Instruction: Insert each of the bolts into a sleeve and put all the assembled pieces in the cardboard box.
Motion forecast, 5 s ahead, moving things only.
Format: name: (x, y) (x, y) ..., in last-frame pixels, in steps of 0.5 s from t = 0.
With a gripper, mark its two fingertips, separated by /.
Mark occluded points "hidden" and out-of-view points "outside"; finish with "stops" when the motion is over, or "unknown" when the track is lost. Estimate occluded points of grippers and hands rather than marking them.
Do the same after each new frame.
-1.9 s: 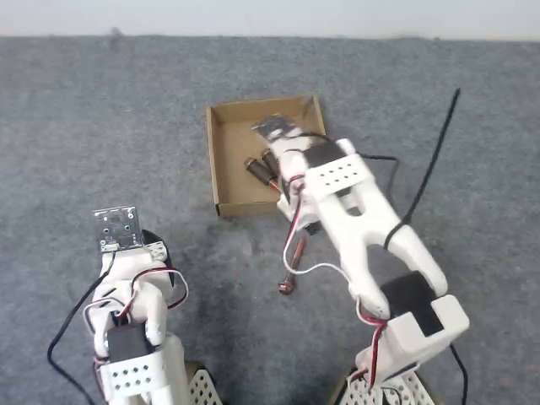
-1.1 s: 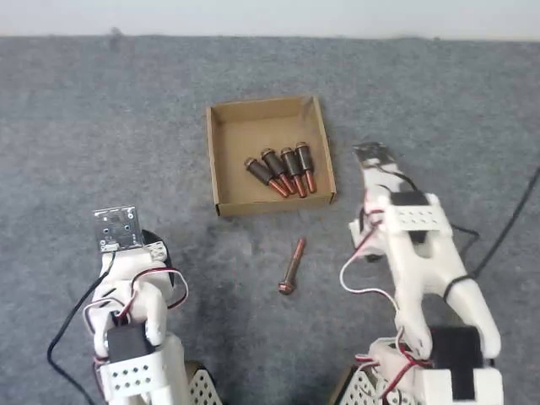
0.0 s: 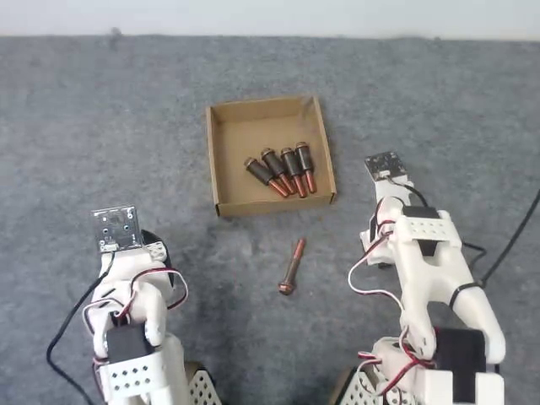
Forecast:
left gripper: (137, 232)/(143, 230) (137, 232)/(143, 230) (140, 228)/(147, 226) (179, 230)/(192, 233) (219, 232)/(236, 239) (252, 243)/(273, 253) (272, 262)/(292, 274) (275, 267)/(294, 280) (275, 267)/(290, 282) (274, 266)/(286, 281) (267, 260)/(280, 275)

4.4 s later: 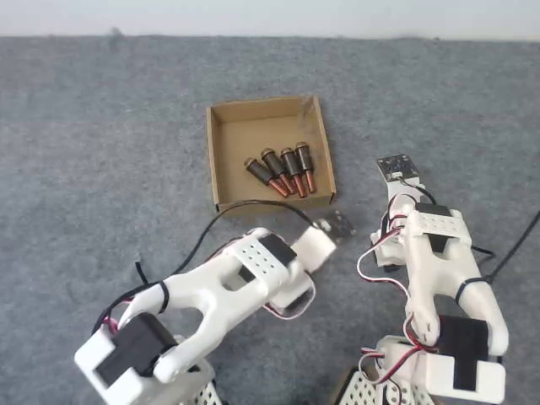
copper bolt: hidden hidden hidden (276, 264) (275, 263) (266, 254) (261, 248) stops
left gripper: (275, 267)/(287, 283) (268, 261)/(281, 277) (261, 255)/(275, 271) (254, 252)/(269, 267) (252, 253)/(265, 267) (249, 244)/(262, 250) (245, 242)/(264, 243) (241, 244)/(264, 242) (241, 243)/(264, 238) (243, 239)/(263, 234) (246, 237)/(263, 232)

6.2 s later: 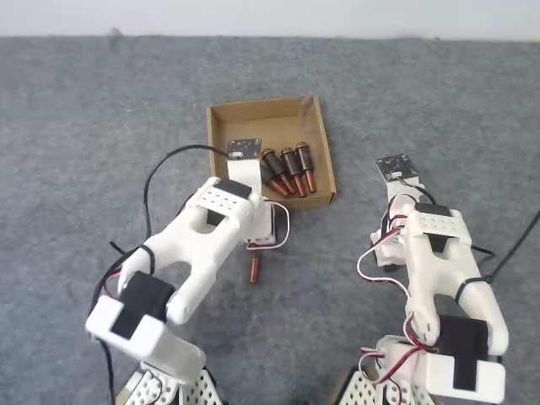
copper bolt: (256, 254) (251, 252) (231, 253) (181, 259) (164, 258) (163, 256) (163, 256) (163, 255) (163, 255) (162, 247) hidden
black sleeve: hidden hidden hidden hidden hidden (371, 115) (364, 126) (339, 160) (336, 194) (316, 198) (304, 203)
left gripper: (253, 235)/(264, 235) (248, 233)/(259, 234) (228, 234)/(239, 235) (173, 240)/(184, 238) (154, 240)/(165, 237) (153, 238)/(164, 235) (153, 238)/(164, 235) (153, 236)/(164, 234) (153, 236)/(164, 234) (152, 229)/(163, 226) (157, 199)/(168, 197)
right gripper: (387, 264)/(401, 261) (387, 264)/(401, 261) (387, 258)/(401, 255) (386, 228)/(399, 224) (375, 143)/(388, 139) (364, 112)/(379, 110) (356, 124)/(371, 123) (332, 158)/(348, 156) (327, 193)/(344, 191) (307, 198)/(324, 195) (295, 204)/(312, 199)

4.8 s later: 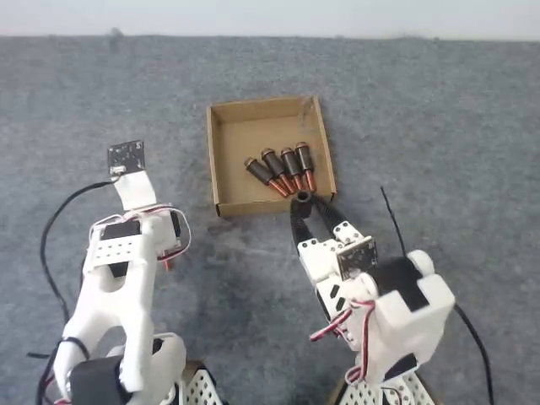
copper bolt: (161, 242) hidden (247, 136) (282, 141) (288, 163) (292, 168) (294, 168) (292, 168) (290, 168) (289, 160) (295, 160)
left gripper: (151, 224)/(162, 222) (183, 164)/(195, 163) (240, 128)/(252, 130) (276, 133)/(289, 137) (281, 158)/(294, 164) (285, 162)/(299, 169) (286, 162)/(300, 169) (285, 163)/(299, 169) (283, 163)/(297, 169) (282, 155)/(296, 161) (288, 154)/(302, 159)

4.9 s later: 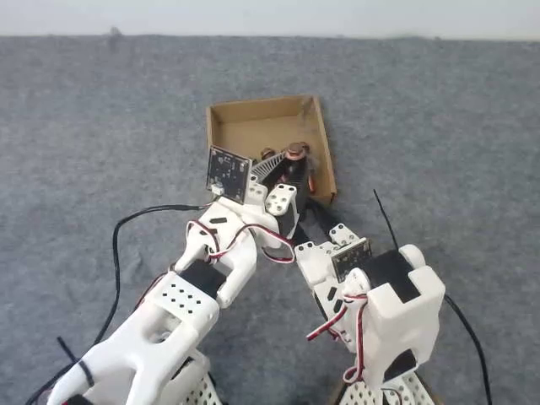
copper bolt: (295, 160) (298, 163) (299, 166) (296, 166) (299, 172) (305, 181) (307, 189) (309, 193) (308, 196) stops
left gripper: (288, 154)/(302, 159) (291, 157)/(305, 162) (292, 160)/(306, 166) (288, 160)/(302, 166) (292, 166)/(306, 172) (298, 175)/(312, 181) (299, 184)/(313, 190) (301, 189)/(315, 195) (297, 185)/(317, 196) (280, 173)/(308, 186) (216, 165)/(246, 168)
right gripper: (291, 207)/(308, 202) (294, 206)/(311, 201) (295, 205)/(313, 200) (295, 205)/(313, 200) (297, 204)/(315, 200) (300, 203)/(317, 199) stops

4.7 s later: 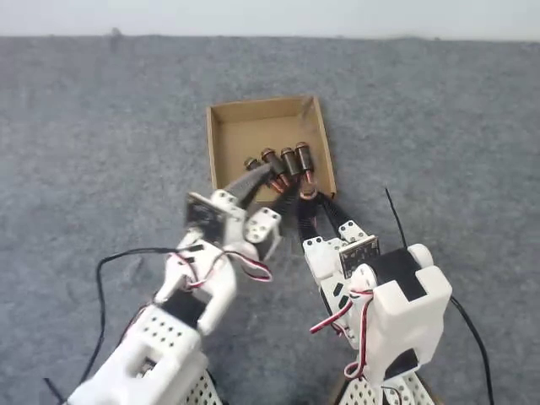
copper bolt: (308, 197) (308, 197) (310, 196) (313, 195) (320, 183) (325, 130) (324, 103) (315, 116) (310, 123) hidden hidden
black sleeve: (308, 202) (308, 202) (310, 201) (313, 199) (320, 186) (325, 133) (328, 101) hidden hidden hidden hidden
left gripper: (272, 166)/(301, 179) (179, 164)/(209, 160) (154, 186)/(172, 184) (136, 208)/(144, 208) (145, 226)/(152, 225) stops
right gripper: (300, 202)/(319, 197) (300, 202)/(319, 197) (302, 201)/(320, 196) (305, 199)/(323, 194) (312, 185)/(330, 182) (318, 131)/(335, 128) (317, 104)/(333, 101) (309, 116)/(323, 113) (304, 132)/(318, 129) (309, 152)/(325, 149) (320, 168)/(338, 164)

